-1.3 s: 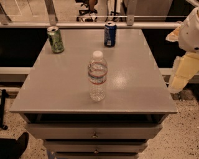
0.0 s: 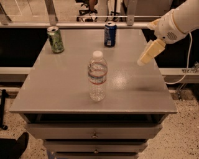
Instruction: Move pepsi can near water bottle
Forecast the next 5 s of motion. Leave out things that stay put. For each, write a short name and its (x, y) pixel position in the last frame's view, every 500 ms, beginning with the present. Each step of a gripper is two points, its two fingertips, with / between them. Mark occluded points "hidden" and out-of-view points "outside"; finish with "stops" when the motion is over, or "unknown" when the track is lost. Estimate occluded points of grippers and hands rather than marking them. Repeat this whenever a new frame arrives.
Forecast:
blue pepsi can: (110, 34) (110, 34) (110, 34) (110, 34) (110, 34) (110, 34) (110, 34) (111, 33) (112, 33) (115, 37) (125, 48)
robot gripper: (140, 63)/(148, 26) (133, 59)/(143, 25) (126, 56)/(138, 25) (119, 52)/(135, 26) (114, 46)/(132, 25) (108, 43)/(127, 25) (105, 41)/(121, 26) (106, 38)/(115, 29) (108, 38)/(113, 31) (112, 44)/(116, 34) (123, 56)/(128, 44)

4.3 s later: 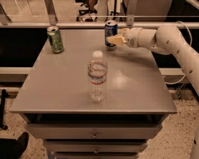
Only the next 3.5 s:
blue pepsi can: (111, 34) (122, 45) (132, 56) (129, 64) (126, 72) (123, 72) (119, 72) (117, 72)
robot gripper: (108, 39)/(113, 31) (119, 52)/(124, 41) (131, 64)/(136, 51) (128, 73)/(133, 57) (126, 82)/(131, 63) (123, 82)/(127, 63) (120, 82)/(124, 63) (118, 83)/(121, 63)

